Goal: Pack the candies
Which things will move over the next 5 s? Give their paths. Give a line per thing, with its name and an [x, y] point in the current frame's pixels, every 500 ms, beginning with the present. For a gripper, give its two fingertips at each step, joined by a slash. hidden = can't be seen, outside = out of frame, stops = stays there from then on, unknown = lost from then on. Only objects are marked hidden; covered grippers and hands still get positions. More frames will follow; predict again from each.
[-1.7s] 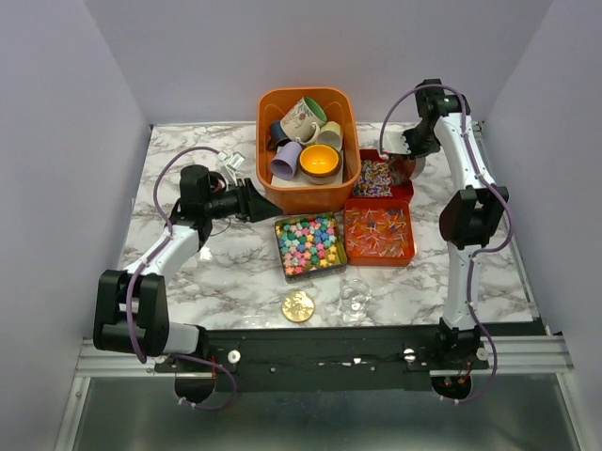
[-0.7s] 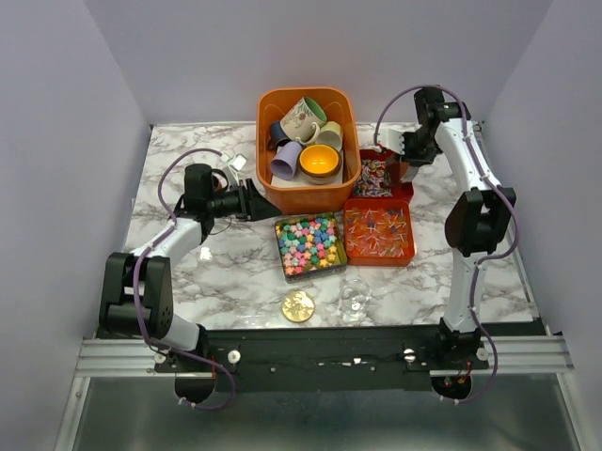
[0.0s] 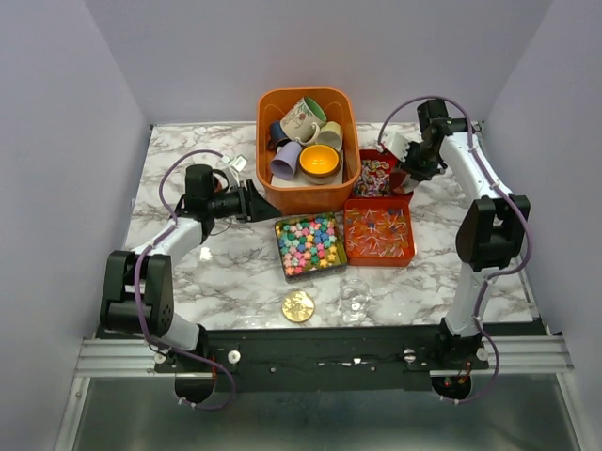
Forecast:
metal scoop: [405, 179] [403, 182] [401, 185] [400, 184] [399, 182] [396, 185] [392, 186] [387, 180] [379, 189] [378, 183] [374, 183]
orange bin with mugs and bowls: [308, 150] [307, 150] [306, 150] [305, 150] [305, 150] [305, 150] [305, 150] [304, 150] [300, 150] stops
red tray of swirl candies: [382, 177] [381, 179] [379, 181] [379, 181] [379, 181] [379, 181] [378, 181] [377, 182] [373, 184] [373, 184] [368, 186]
robot's left gripper: [275, 212]/[281, 212] [275, 211]/[281, 211] [275, 210]/[281, 210] [275, 214]/[281, 214] [275, 216]/[281, 216] [275, 214]/[281, 214] [272, 220]/[278, 221] [270, 225]/[276, 226] stops
robot's right gripper: [416, 181]/[417, 176] [413, 185]/[416, 180] [412, 188]/[414, 182] [415, 189]/[417, 183] [416, 187]/[417, 182] [410, 195]/[413, 191] [411, 198]/[413, 193] [400, 190]/[402, 185] [393, 204]/[395, 201] [393, 192]/[394, 188] [388, 198]/[390, 195]

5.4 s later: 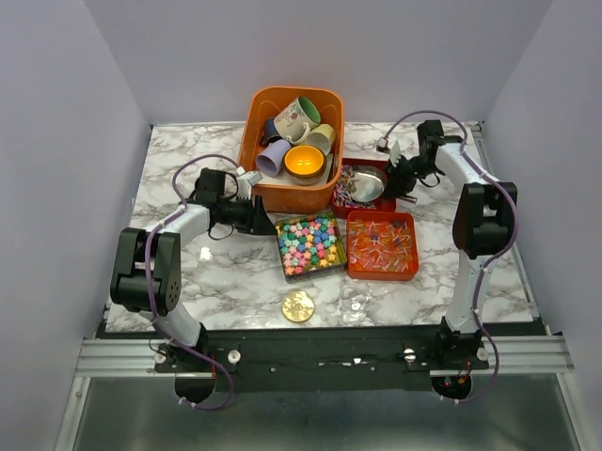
metal scoop: [372, 185] [369, 184] [369, 184] [369, 182] [368, 180] [372, 182] [382, 178] [386, 167] [391, 159] [394, 193] [394, 240]
robot's right gripper: [382, 197]/[384, 193] [381, 194]/[383, 191] [380, 201]/[383, 192] [383, 194]/[384, 191] [383, 188]/[384, 185] [383, 197]/[384, 195] [396, 193]/[397, 190] [400, 191]/[402, 188] [406, 174]/[408, 170] [416, 212]/[417, 207] [425, 250]/[425, 245]

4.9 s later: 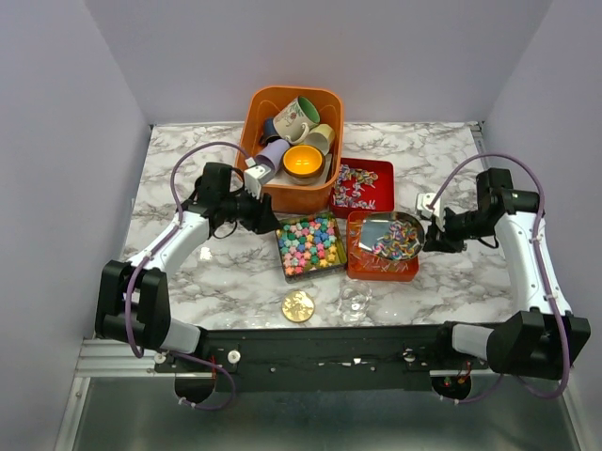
metal scoop: [395, 237] [392, 252] [390, 267] [387, 277] [385, 273] [386, 273] [388, 276] [385, 277] [380, 274] [379, 274] [377, 267]
robot's left gripper: [273, 219]/[281, 225] [268, 217]/[276, 222] [263, 218]/[271, 223] [261, 218]/[269, 223] [261, 219]/[269, 224] [262, 218]/[270, 223] stops
robot's right gripper: [423, 246]/[423, 241] [424, 265]/[423, 260] [421, 273]/[420, 267] [417, 272]/[416, 266] [414, 269]/[413, 263] [416, 269]/[415, 263] [418, 270]/[416, 265] [415, 270]/[414, 265] [414, 264]/[412, 258] stops

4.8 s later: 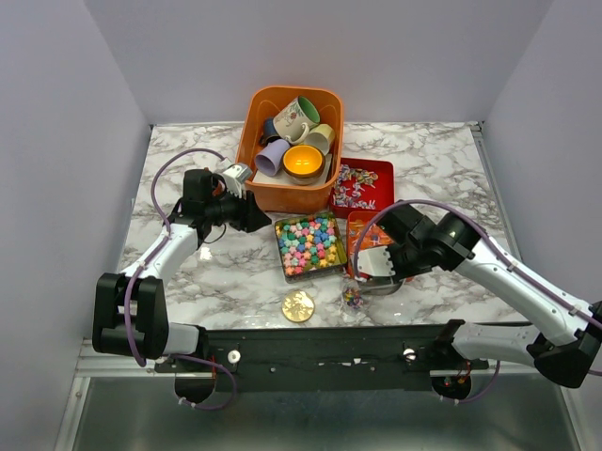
metal scoop: [380, 275] [373, 256] [350, 241] [342, 236] [339, 235] [338, 236] [333, 241] [331, 239] [328, 237] [335, 230] [384, 198]
robot's left gripper: [263, 215]/[271, 220] [284, 217]/[292, 223] [303, 228]/[308, 232] [309, 230]/[314, 231] [314, 228]/[314, 228] [314, 228]/[314, 228] [308, 232]/[308, 232] [304, 228]/[304, 228] [302, 227]/[302, 227] [294, 223]/[297, 221] [271, 213]/[277, 212]
robot's right gripper: [410, 264]/[408, 258] [406, 256]/[406, 250] [381, 246]/[382, 241] [371, 242]/[372, 236] [368, 243]/[369, 237] [369, 244]/[370, 237] [370, 250]/[373, 229] [370, 255]/[373, 235] [363, 249]/[365, 235] [370, 239]/[370, 236] [425, 200]/[425, 196]

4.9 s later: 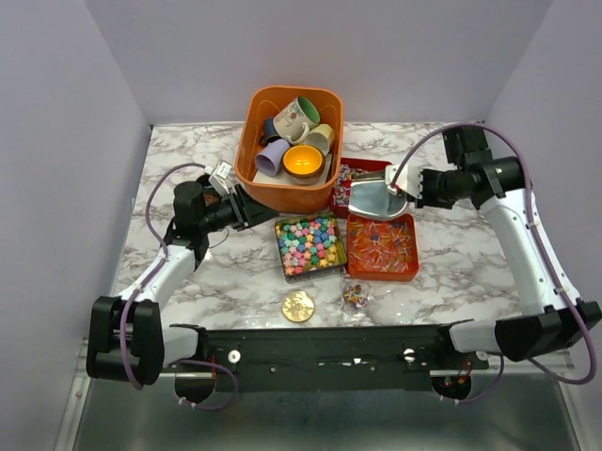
metal scoop: [381, 195] [406, 218] [419, 232] [411, 234] [402, 238] [400, 238] [411, 241] [413, 241] [414, 239] [409, 240] [400, 247]
robot's left gripper: [272, 214]/[278, 212] [266, 218]/[273, 217] [265, 218]/[273, 218] [264, 220]/[272, 220] [262, 222]/[270, 222] [262, 222]/[270, 222] [262, 222]/[269, 222] [261, 221]/[269, 221] [261, 222]/[269, 221] [260, 224]/[267, 223] [258, 228]/[265, 227]
robot's right gripper: [421, 199]/[421, 196] [452, 212]/[451, 209] [439, 213]/[438, 210] [437, 213]/[435, 210] [405, 217]/[403, 214] [422, 214]/[421, 211] [431, 219]/[429, 216] [435, 218]/[433, 215] [435, 218]/[433, 215] [433, 219]/[432, 217] [429, 237]/[429, 234]

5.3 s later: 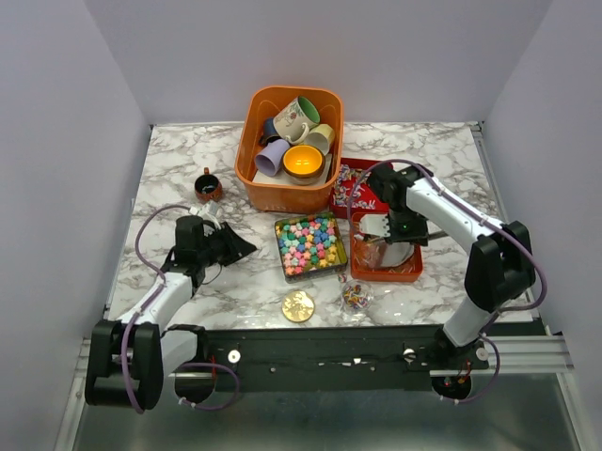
metal scoop: [394, 252] [374, 256] [370, 246] [367, 240] [365, 241] [367, 241] [368, 244] [369, 239] [377, 240] [383, 235] [387, 202]
orange tray of lollipops: [386, 246] [373, 250] [372, 250] stops
robot's left gripper: [253, 247]/[255, 247] [270, 257]/[270, 257] [275, 249]/[275, 249] [269, 247]/[270, 247] [266, 247]/[270, 246] [266, 244]/[270, 244] [266, 245]/[269, 245] [262, 245]/[266, 245] [258, 242]/[263, 243] [255, 241]/[260, 243] [252, 237]/[258, 240]
robot's right gripper: [424, 242]/[423, 239] [407, 255]/[406, 253] [400, 248]/[400, 246] [395, 240]/[395, 237] [395, 246]/[395, 243] [393, 251]/[392, 243] [392, 252]/[391, 247] [393, 248]/[393, 244] [404, 249]/[404, 244] [407, 250]/[408, 245] [407, 222]/[409, 217]

